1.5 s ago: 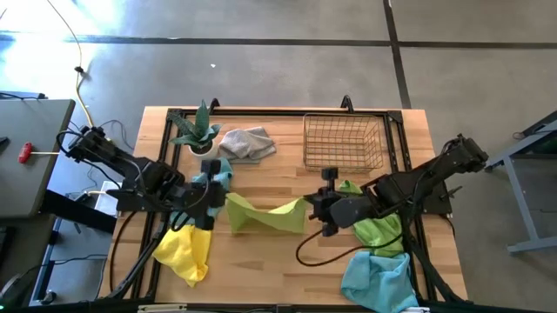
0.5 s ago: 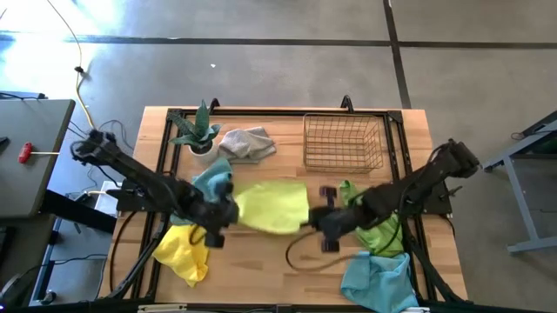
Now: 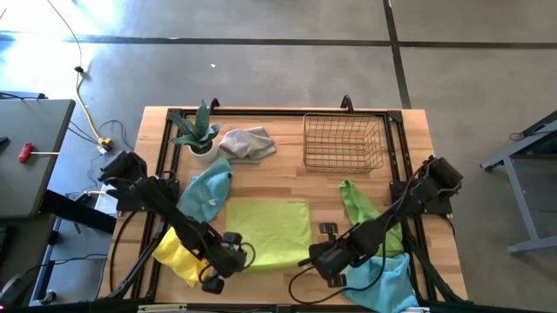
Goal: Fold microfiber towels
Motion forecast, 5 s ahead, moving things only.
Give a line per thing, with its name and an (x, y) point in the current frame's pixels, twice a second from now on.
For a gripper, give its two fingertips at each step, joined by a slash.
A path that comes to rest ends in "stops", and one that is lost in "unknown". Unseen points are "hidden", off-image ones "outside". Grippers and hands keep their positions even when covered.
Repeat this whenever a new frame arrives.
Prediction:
lime yellow-green towel: (268, 234) (267, 231) (267, 227) (266, 224) (266, 222) (266, 222) (266, 222) (266, 221) (268, 222) stops
robot's left gripper: (233, 273)/(233, 273) (230, 251)/(230, 251) (229, 232)/(229, 232) (228, 220)/(228, 220) (229, 212)/(229, 212) (228, 208)/(229, 209) (225, 203)/(225, 210) (230, 224)/(229, 230) (225, 225)/(225, 229) (240, 239)/(240, 243) (240, 230)/(240, 234)
robot's right gripper: (319, 258)/(319, 258) (305, 230)/(305, 230) (301, 216)/(301, 216) (300, 206)/(300, 206) (298, 201)/(298, 201) (298, 201)/(299, 197) (299, 206)/(300, 200) (303, 218)/(304, 211) (296, 224)/(298, 218) (307, 218)/(309, 212) (315, 228)/(321, 222)

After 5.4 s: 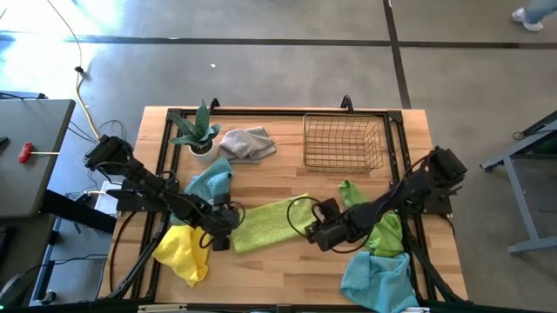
lime yellow-green towel: (272, 223) (272, 223) (272, 223) (271, 224) (271, 227) (274, 230) (278, 231) (280, 231) (287, 232) (298, 232) (300, 231)
robot's left gripper: (236, 223)/(236, 227) (240, 228)/(240, 232) (242, 231)/(242, 235) (242, 231)/(242, 235) (241, 233)/(241, 237) (241, 237)/(240, 241) (244, 238)/(244, 242) (247, 239)/(247, 243) (250, 236)/(250, 240) (246, 249)/(245, 253) (247, 251)/(246, 255)
robot's right gripper: (312, 228)/(323, 224) (310, 225)/(317, 225) (312, 218)/(316, 217) (313, 221)/(314, 220) (307, 233)/(314, 232) (310, 242)/(317, 241) (317, 231)/(324, 230) (311, 228)/(318, 226) (315, 227)/(315, 227) (327, 227)/(327, 227) (329, 213)/(329, 213)

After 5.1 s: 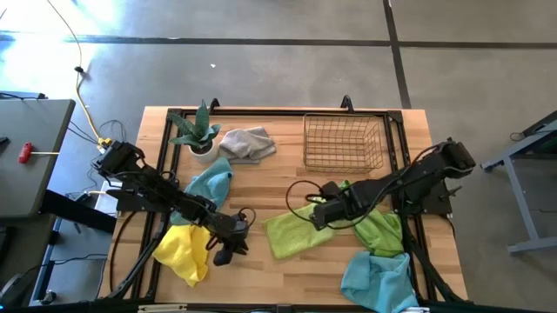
lime yellow-green towel: (299, 231) (292, 233) (290, 235) (289, 236) (289, 236) (289, 235) (289, 234) (289, 233) (290, 234) (293, 236) (295, 237)
robot's left gripper: (247, 251)/(246, 255) (246, 251)/(244, 255) (246, 250)/(244, 254) (246, 249)/(245, 253) (246, 249)/(245, 253) (250, 244)/(249, 248) (260, 230)/(260, 235) (257, 228)/(261, 234) (262, 225)/(268, 230) (274, 223)/(280, 230) (278, 218)/(281, 227)
robot's right gripper: (325, 214)/(325, 214) (304, 223)/(304, 223) (291, 227)/(291, 227) (284, 227)/(284, 227) (282, 234)/(286, 231) (284, 238)/(289, 231) (300, 237)/(302, 227) (317, 216)/(319, 206) (317, 212)/(318, 202) (300, 226)/(302, 216) (292, 255)/(294, 245)

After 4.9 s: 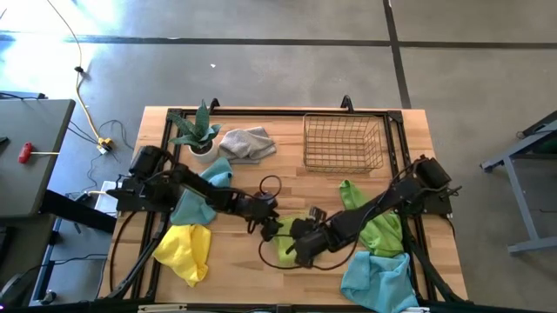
lime yellow-green towel: (295, 237) (297, 237) (297, 237) (297, 237) (295, 238) (308, 214) (332, 173) (352, 132) (352, 140) (357, 142) (356, 146)
robot's left gripper: (278, 218)/(282, 227) (277, 221)/(280, 231) (277, 222)/(279, 232) (276, 225)/(278, 235) (275, 232)/(276, 242) (267, 249)/(264, 259) (270, 242)/(266, 252) (278, 212)/(276, 222) (275, 206)/(274, 216) stops
robot's right gripper: (295, 245)/(299, 235) (292, 264)/(292, 253) (294, 263)/(293, 253) (292, 256)/(292, 247) (293, 252)/(293, 251) (298, 236)/(298, 236) (329, 163)/(329, 163) (352, 117)/(352, 117) (341, 126)/(341, 126) (355, 134)/(355, 134) (360, 134)/(360, 134)

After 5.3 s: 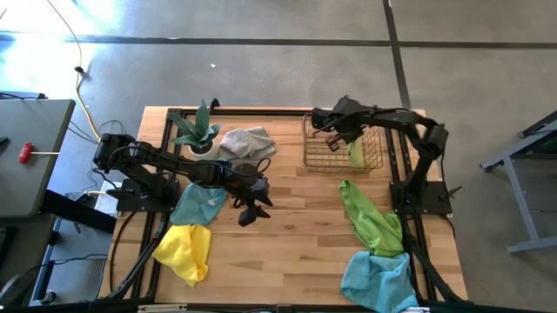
lime yellow-green towel: (354, 148) (340, 150) (336, 151) stops
green towel: (373, 222) (373, 222) (373, 222) (373, 222) (373, 222) (373, 222) (373, 222) (352, 215) (324, 206) (302, 199) (296, 197)
robot's left gripper: (272, 206)/(270, 217) (271, 206)/(269, 217) (271, 206)/(269, 217) (271, 203)/(270, 214) (275, 206)/(274, 217) (275, 206)/(274, 217) (275, 205)/(274, 216) (276, 211)/(271, 223) (290, 202)/(288, 216) (288, 171)/(293, 185) (277, 159)/(284, 170)
robot's right gripper: (354, 137)/(354, 137) (327, 143)/(329, 141) (323, 140)/(329, 134) (334, 183)/(340, 176) (358, 209)/(363, 202) (357, 212)/(361, 205) (358, 207)/(359, 206) (341, 205)/(341, 205) (315, 191)/(315, 191) (297, 178)/(297, 178) (295, 179)/(295, 179)

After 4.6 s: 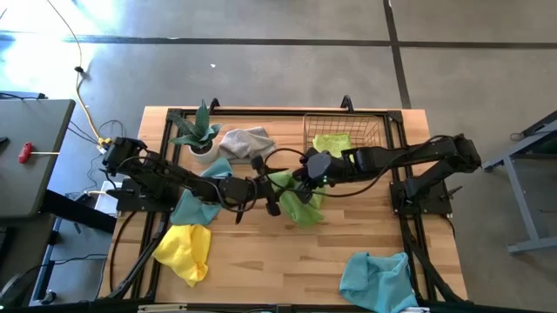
green towel: (298, 197) (296, 197) (295, 197) (294, 200) (291, 204) (279, 213) (274, 220) (263, 223) (265, 210) (272, 198) (273, 197)
robot's left gripper: (289, 169)/(293, 182) (275, 159)/(281, 171) (271, 165)/(277, 176) (280, 182)/(280, 183) (266, 201)/(266, 202) (253, 225)/(253, 225) (254, 228)/(254, 228) (262, 207)/(262, 207) (273, 178)/(273, 178) (274, 171)/(274, 171) (275, 169)/(275, 169)
robot's right gripper: (295, 178)/(295, 178) (296, 179)/(296, 179) (296, 179)/(296, 179) (297, 179)/(297, 179) (300, 186)/(300, 179) (279, 200)/(278, 192) (268, 210)/(265, 202) (265, 205)/(264, 196) (280, 214)/(281, 205) (289, 204)/(293, 196) (293, 198)/(298, 191)

